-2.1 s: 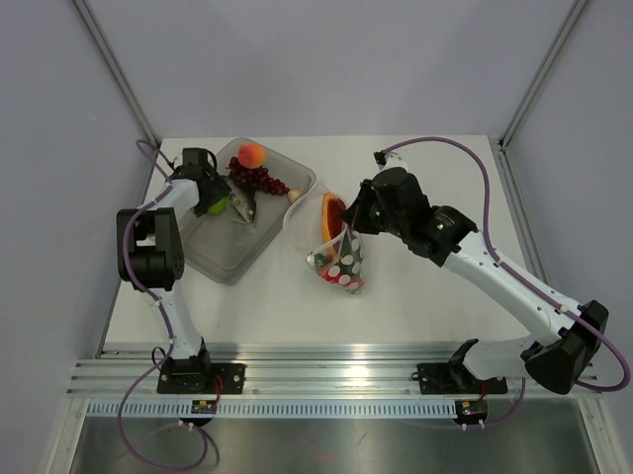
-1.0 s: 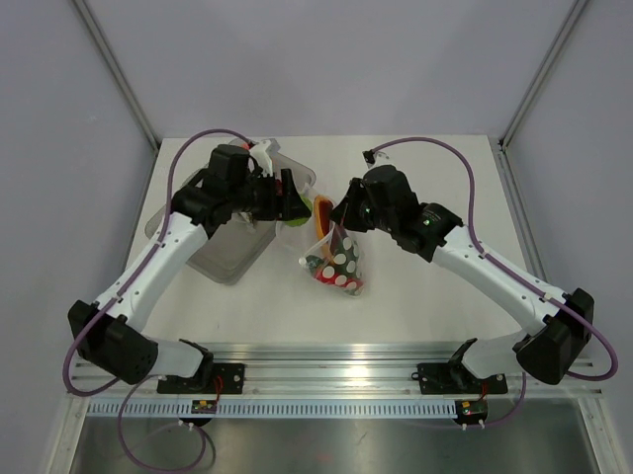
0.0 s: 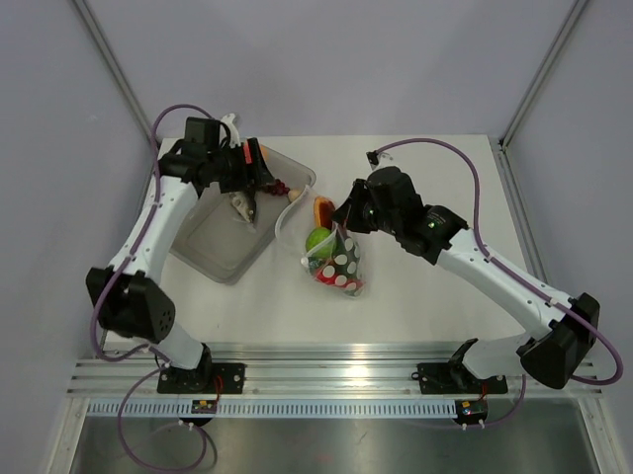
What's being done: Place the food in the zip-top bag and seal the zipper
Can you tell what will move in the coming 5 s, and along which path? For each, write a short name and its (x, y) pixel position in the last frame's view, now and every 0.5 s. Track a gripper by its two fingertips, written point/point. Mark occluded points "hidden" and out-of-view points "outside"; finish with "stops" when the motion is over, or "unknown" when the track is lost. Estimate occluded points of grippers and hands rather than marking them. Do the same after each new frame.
clear zip-top bag with food: (322, 243) (324, 244) (326, 246) (328, 247) (328, 247) (328, 247) (328, 247) (327, 248) (327, 249) (330, 251) (332, 253)
small beige garlic bulb: (295, 196) (295, 196) (295, 196) (294, 196) (288, 197) (283, 186) (276, 172) (277, 170) hidden hidden (316, 230)
robot's left gripper: (251, 186)/(275, 181) (265, 186)/(285, 179) (276, 185)/(292, 179) (284, 196)/(300, 188) (285, 204)/(299, 198) (280, 200)/(291, 196) (265, 169)/(278, 166) (280, 192)/(293, 193) (302, 220)/(316, 221) (305, 220)/(310, 221) (271, 237)/(298, 237)

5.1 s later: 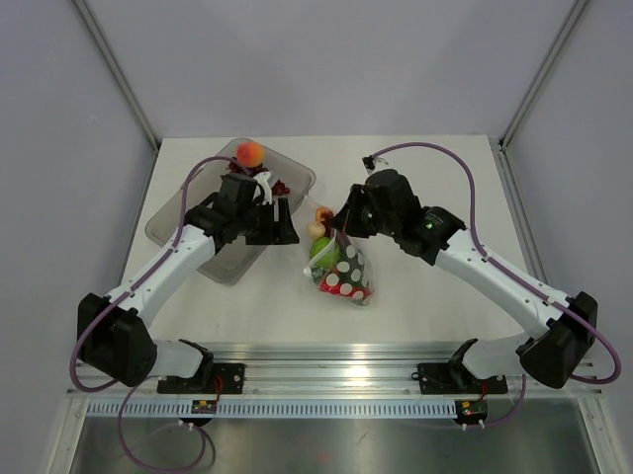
clear zip-top bag with food: (332, 254) (339, 247) (341, 242) (341, 241) (340, 245) (343, 255) (349, 267) (355, 283) (355, 283) (354, 278) (352, 277)
round green toy cabbage: (325, 252) (331, 249) (334, 246) (333, 245) (330, 244) (332, 250) (338, 261) (342, 269) stops
small beige garlic bulb: (316, 230) (320, 227) (320, 225) (319, 224) (315, 226) (316, 233) (322, 244) (332, 250) hidden (329, 248) hidden
robot's left gripper: (276, 240)/(298, 239) (314, 233)/(314, 232) (315, 228)/(315, 228) (315, 227)/(315, 226) (310, 229)/(317, 226) (299, 199)/(316, 210) (326, 211)/(328, 237) (362, 226)/(358, 249) (363, 242)/(356, 262) (343, 237)/(340, 256) (339, 254)/(339, 254)
robot's right gripper: (332, 223)/(332, 223) (337, 219)/(359, 219) (356, 253)/(381, 244) (348, 253)/(364, 246) (348, 248)/(348, 248) (360, 254)/(360, 254) (362, 259)/(362, 259) (363, 262)/(363, 262) (364, 264)/(364, 264) (364, 264)/(364, 264) (368, 258)/(368, 258)

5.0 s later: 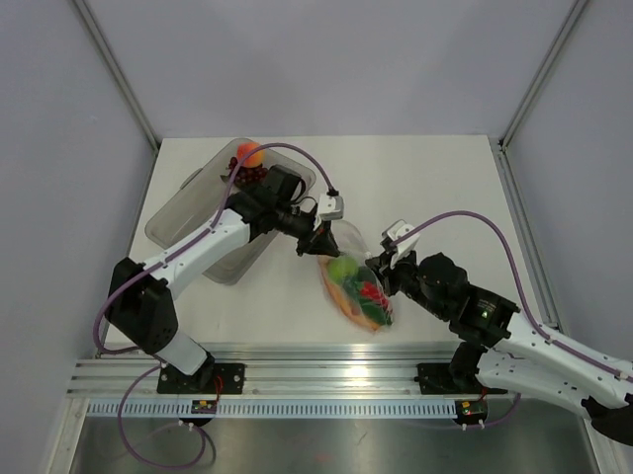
clear zip-top bag with food: (354, 277) (325, 263) (331, 269) (332, 272) (332, 273) (334, 274) (341, 271) (344, 258) (347, 248) (357, 243) (386, 207)
round green toy cabbage: (342, 270) (315, 264) (322, 272) (323, 274) (323, 274) (326, 274) (331, 271) (332, 257) (338, 245) (349, 240) (382, 204)
small beige garlic bulb: hidden (291, 254) (297, 269) (298, 273) (298, 274) (302, 276) (308, 277) (309, 259) (316, 249) (327, 241) (360, 199)
robot's left gripper: (340, 254)/(340, 254) (327, 247)/(327, 249) (326, 226)/(330, 251) (350, 235)/(351, 250) (354, 246)/(354, 250) (354, 249)/(354, 250) (328, 253)/(328, 254) (296, 249)/(296, 250) (291, 246)/(292, 247) (295, 243)/(296, 244) (341, 184)/(341, 184)
robot's right gripper: (367, 260)/(367, 260) (357, 234)/(357, 234) (353, 242)/(353, 242) (350, 247)/(350, 247) (351, 247)/(351, 247) (359, 244)/(359, 244) (368, 237)/(368, 237) (385, 221)/(385, 221) (397, 212)/(397, 212) (402, 210)/(402, 210) (441, 176)/(441, 176)

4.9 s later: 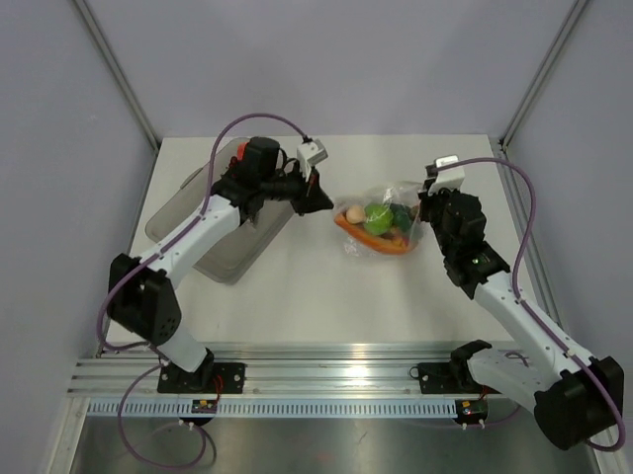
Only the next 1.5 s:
clear zip-top bag with food: (381, 219) (390, 182) (375, 187) (374, 188)
round green toy cabbage: (378, 218) (382, 178) (360, 189) (358, 190)
small beige garlic bulb: (355, 214) (362, 175) (340, 197) (338, 199)
robot's left gripper: (332, 204)/(333, 205) (342, 157)/(358, 178) (302, 173)/(326, 194) (253, 212)/(285, 225)
robot's right gripper: (426, 186)/(426, 186) (426, 181)/(462, 176) (447, 196)/(483, 206) (453, 221)/(487, 240)

